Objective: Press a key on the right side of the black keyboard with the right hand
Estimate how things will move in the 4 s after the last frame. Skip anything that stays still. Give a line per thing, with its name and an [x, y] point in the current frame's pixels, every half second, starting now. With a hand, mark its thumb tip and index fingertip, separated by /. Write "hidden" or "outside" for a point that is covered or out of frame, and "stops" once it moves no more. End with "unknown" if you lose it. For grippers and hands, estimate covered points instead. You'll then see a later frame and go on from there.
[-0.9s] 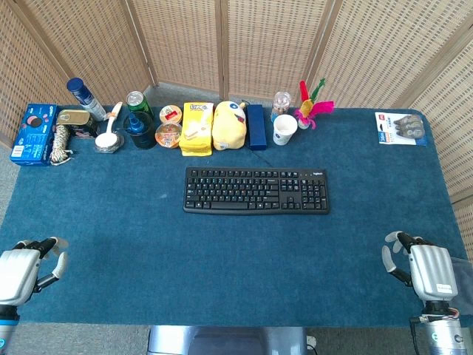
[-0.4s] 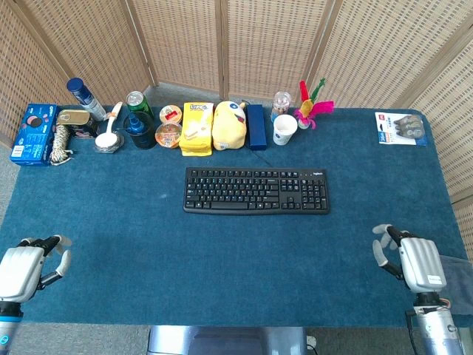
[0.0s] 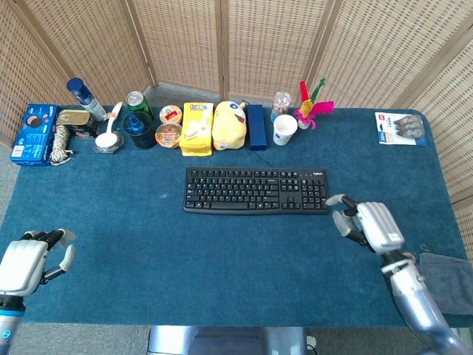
left robot hand: [72, 246]/[75, 237] [74, 244]/[76, 237] [77, 244]/[78, 237] [80, 244]/[81, 237] [79, 244]/[79, 237] [76, 248]/[77, 242] [72, 253]/[73, 247] [75, 254]/[77, 247] [78, 253]/[81, 246]
right robot hand: [335, 212]/[327, 203] [302, 183]/[291, 186] [288, 180]/[285, 185] [298, 182]/[296, 188] [298, 180]/[295, 187] [314, 178]/[310, 177] [352, 197]/[344, 188] [370, 209]/[360, 199] [376, 215]/[366, 205]

